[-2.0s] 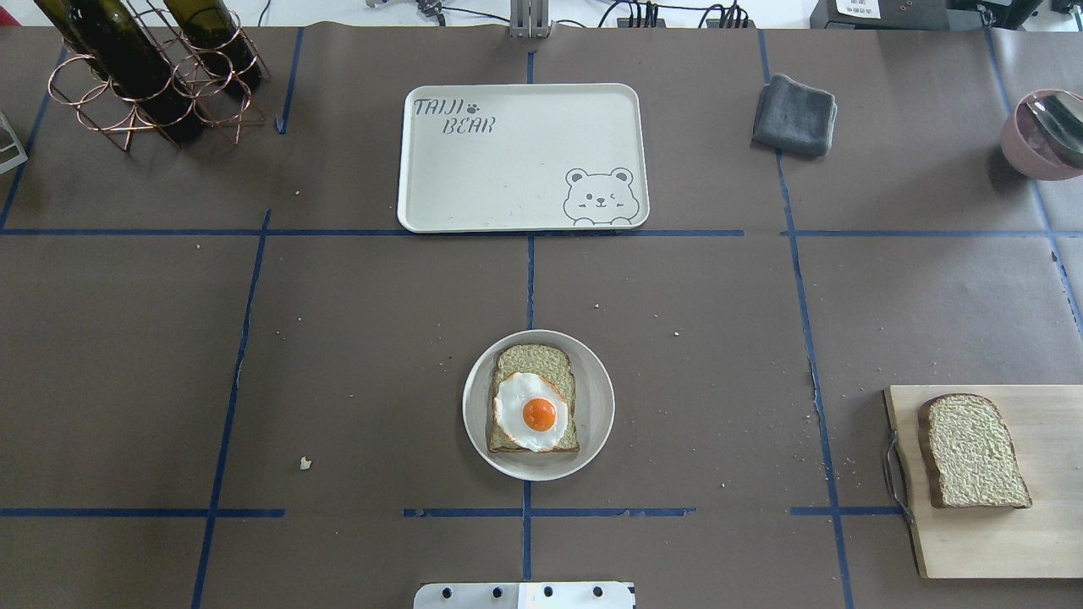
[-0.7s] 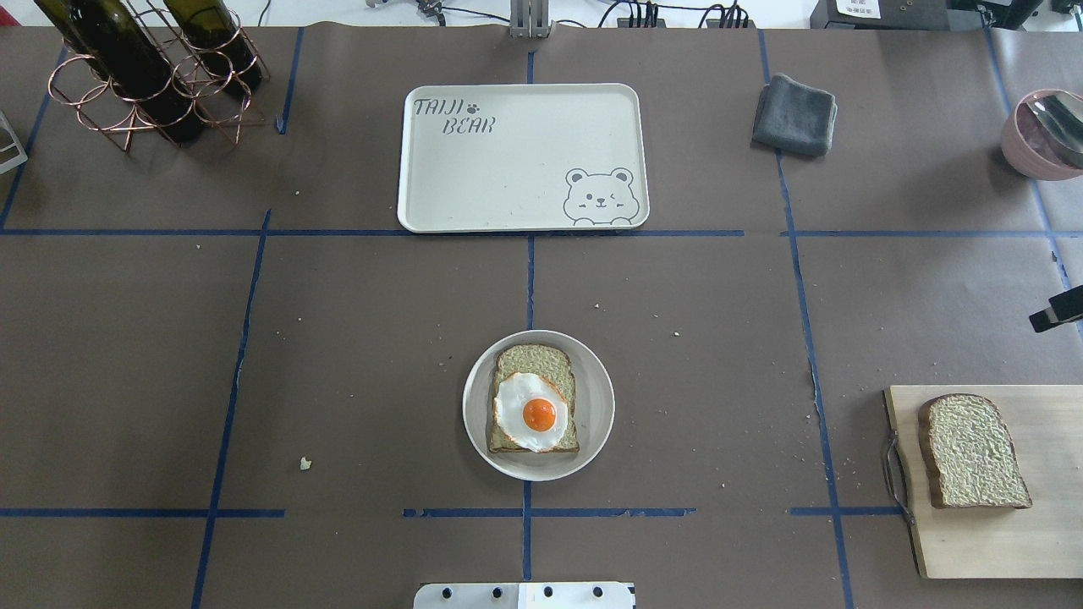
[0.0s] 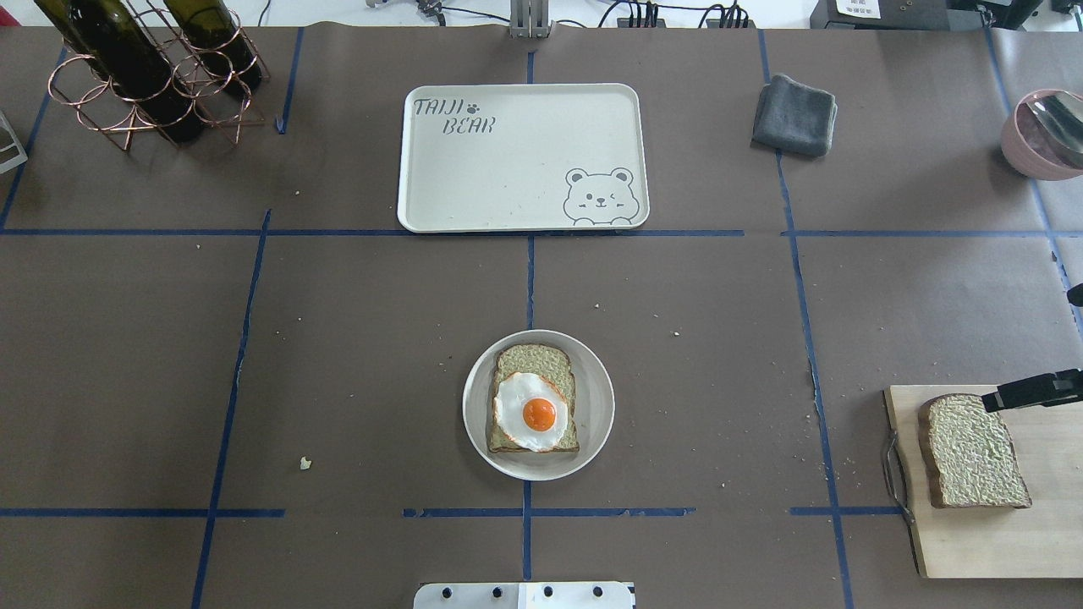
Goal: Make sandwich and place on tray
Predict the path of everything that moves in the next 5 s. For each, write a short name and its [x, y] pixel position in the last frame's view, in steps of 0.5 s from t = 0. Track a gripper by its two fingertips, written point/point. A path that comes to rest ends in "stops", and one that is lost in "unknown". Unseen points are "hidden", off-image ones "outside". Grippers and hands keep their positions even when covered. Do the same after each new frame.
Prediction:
plain bread slice: [973, 452] [973, 452] [973, 452] [974, 452] [962, 452] [942, 453] [828, 416] [619, 392] [550, 394] [524, 396] [527, 396]
robot's right gripper: [986, 411]/[1040, 406] [982, 426]/[1030, 425] [986, 440]/[1030, 440] [991, 450]/[1021, 450] [998, 449]/[1005, 449] [973, 450]/[980, 450] [869, 411]/[873, 411] [662, 387]/[665, 388] [567, 400]/[571, 401] [561, 395]/[565, 396] [563, 392]/[576, 396]

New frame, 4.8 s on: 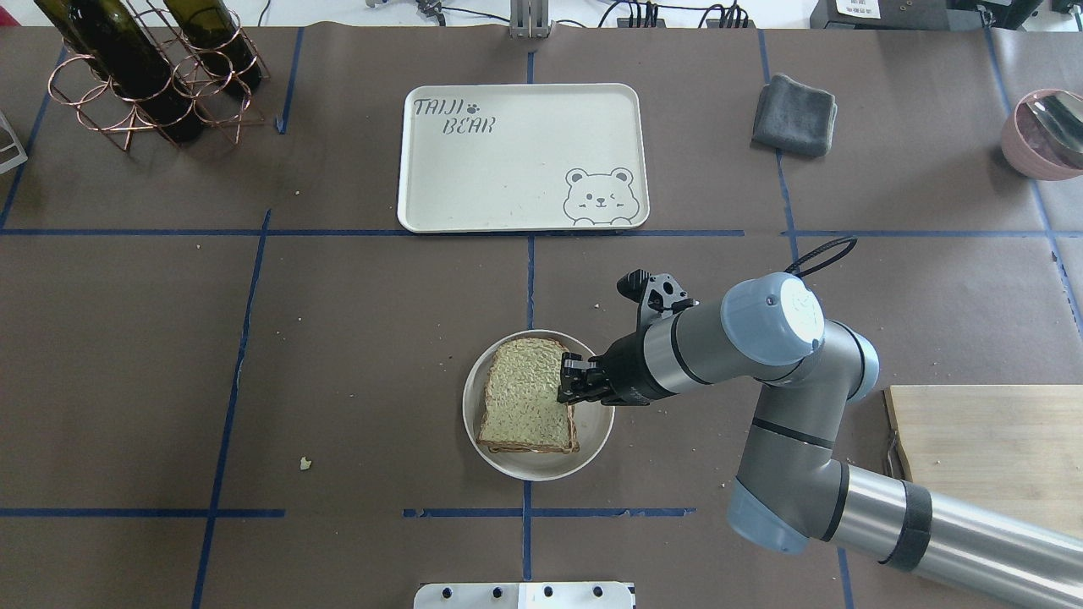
plain bread slice: [526, 396] [529, 396] [530, 396] [530, 396] [530, 396] [530, 396] [532, 395] [540, 390] [545, 356] [544, 228] [530, 151]
round white plate: [538, 404] [538, 404] [538, 404] [538, 404] [538, 404] [538, 404] [541, 404] [547, 401] [551, 370] [548, 243] [531, 166]
bread slice with egg topping: [533, 399] [533, 399] [533, 399] [533, 399] [533, 399] [533, 399] [535, 399] [542, 397] [548, 369] [548, 247] [533, 170]
fried egg: hidden [531, 411] [531, 411] [531, 411] [531, 411] [531, 411] [534, 410] [540, 406] [546, 376] [548, 248] [535, 169]
robot's left gripper: outside outside [186, 311]/[232, 302] [399, 398]/[428, 385] [445, 422]/[473, 411] [462, 423]/[481, 416] [474, 423]/[488, 418] [486, 419]/[489, 418] [491, 389]/[494, 387] [494, 277]/[496, 275] [487, 194]/[488, 191]
robot's right gripper: [566, 395]/[570, 396] [561, 376]/[598, 389] [666, 315]/[717, 341] [719, 296]/[769, 323] [720, 296]/[770, 322] [721, 297]/[771, 323] [722, 297]/[772, 324] [723, 298]/[773, 324] [730, 300]/[781, 326] [744, 303]/[794, 329] [749, 305]/[798, 331]

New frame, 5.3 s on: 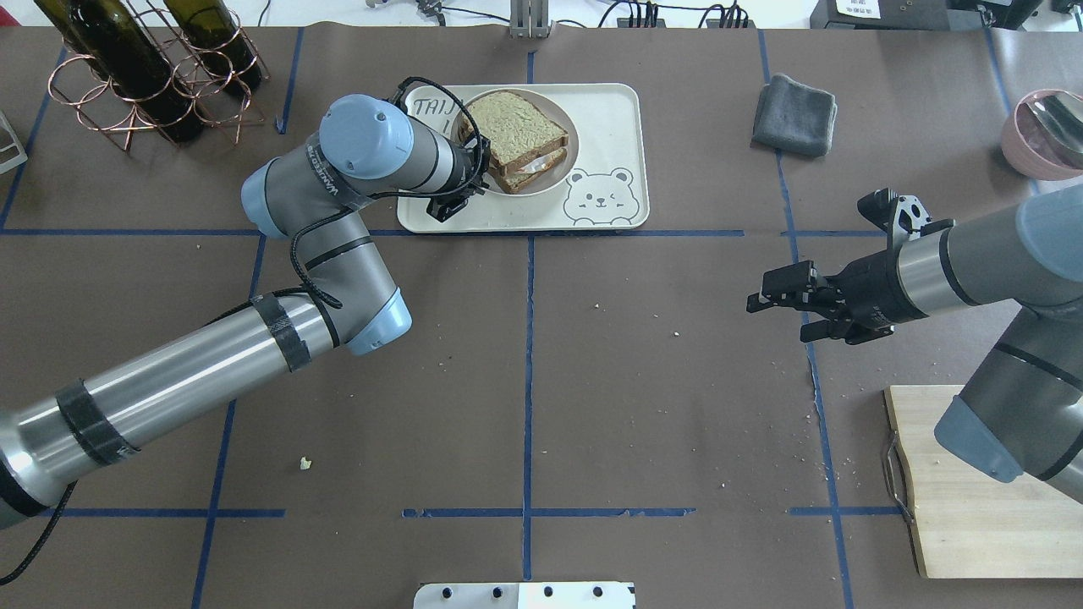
plain bread slice: [516, 130] [521, 132] [533, 143] stops
round white plate: [518, 144] [523, 143] [535, 151] [537, 161] stops
bread slice with egg topping: [520, 147] [525, 148] [535, 156] [537, 166] stops
fried egg: [523, 147] [528, 148] [540, 156] [542, 166] stops
robot's left gripper: [481, 190]/[483, 188] [487, 189]/[488, 187] [499, 198]/[501, 195] [493, 217]/[506, 197] [450, 240]/[462, 223] [315, 295]/[331, 284] [92, 305]/[114, 306] outside outside outside outside
robot's right gripper: [750, 306]/[799, 332] [748, 305]/[798, 331] [748, 305]/[797, 331] [749, 305]/[798, 332] [759, 297]/[808, 325] [833, 264]/[886, 287] [993, 228]/[1052, 235] outside outside outside outside

